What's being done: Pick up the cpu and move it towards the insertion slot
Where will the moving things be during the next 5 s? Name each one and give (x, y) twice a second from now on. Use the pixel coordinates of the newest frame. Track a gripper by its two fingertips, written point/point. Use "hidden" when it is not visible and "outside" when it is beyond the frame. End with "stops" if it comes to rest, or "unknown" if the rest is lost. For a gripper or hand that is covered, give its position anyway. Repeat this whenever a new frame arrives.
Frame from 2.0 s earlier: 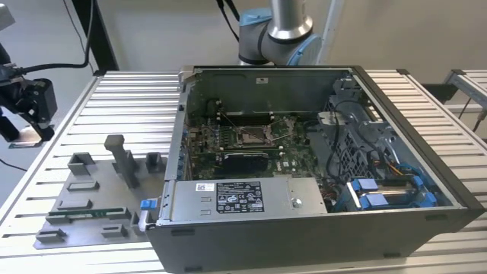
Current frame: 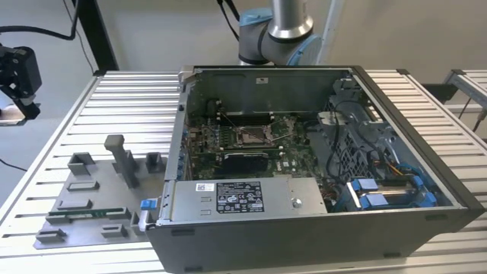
square CPU chip: (10, 116) (7, 112) (4, 108) (1, 103) (0, 99) (0, 96) (0, 96) (3, 96) (15, 96) (31, 97) (49, 97)
black two-finger gripper: (0, 117)/(32, 116) (0, 113)/(29, 112) (0, 108)/(26, 108) (0, 104)/(23, 104) (0, 100)/(21, 100) (0, 97)/(18, 97) (0, 96)/(19, 96) (0, 97)/(27, 97) (3, 97)/(39, 98) (14, 98)/(55, 98) (32, 99)/(72, 98)

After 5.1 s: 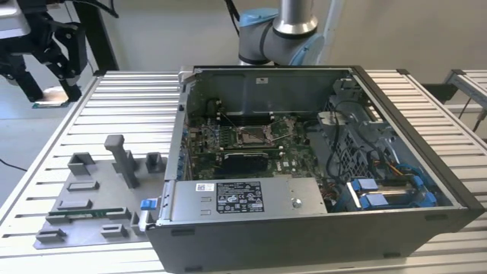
square CPU chip: (52, 97) (70, 98) (82, 98) (96, 99) (111, 99) (126, 100) (137, 100) (148, 100) (160, 101) (173, 101) (181, 102)
black two-finger gripper: (36, 99)/(75, 98) (52, 100)/(91, 99) (64, 100)/(102, 100) (78, 100)/(116, 100) (94, 101)/(130, 101) (109, 102)/(145, 101) (120, 103)/(156, 102) (132, 103)/(167, 102) (143, 104)/(178, 103) (155, 104)/(190, 103) (164, 105)/(199, 104)

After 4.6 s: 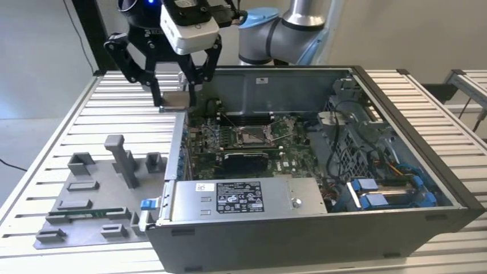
square CPU chip: (175, 101) (183, 102) (191, 102) (200, 102) (210, 103) (221, 103) (230, 104) (239, 104) (248, 104) (256, 104) (262, 104)
black two-finger gripper: (157, 104)/(193, 104) (166, 105)/(200, 104) (174, 105)/(208, 105) (184, 106)/(218, 105) (193, 106)/(227, 106) (204, 107)/(237, 106) (213, 107)/(247, 107) (223, 107)/(256, 107) (232, 107)/(265, 107) (239, 108)/(272, 107) (246, 108)/(278, 108)

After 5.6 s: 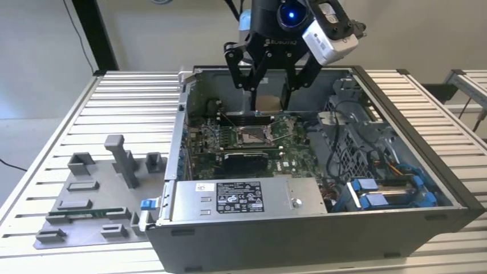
square CPU chip: (268, 105) (268, 105) (268, 103) (267, 100) (266, 93) (264, 87) (263, 82) (262, 79) stops
black two-finger gripper: (253, 109)/(284, 108) (253, 109)/(284, 108) (253, 107)/(284, 106) (252, 104)/(283, 103) (251, 97)/(281, 96) (250, 91)/(279, 90) (249, 85)/(277, 85) (248, 83)/(276, 83) (248, 81)/(275, 81) stops

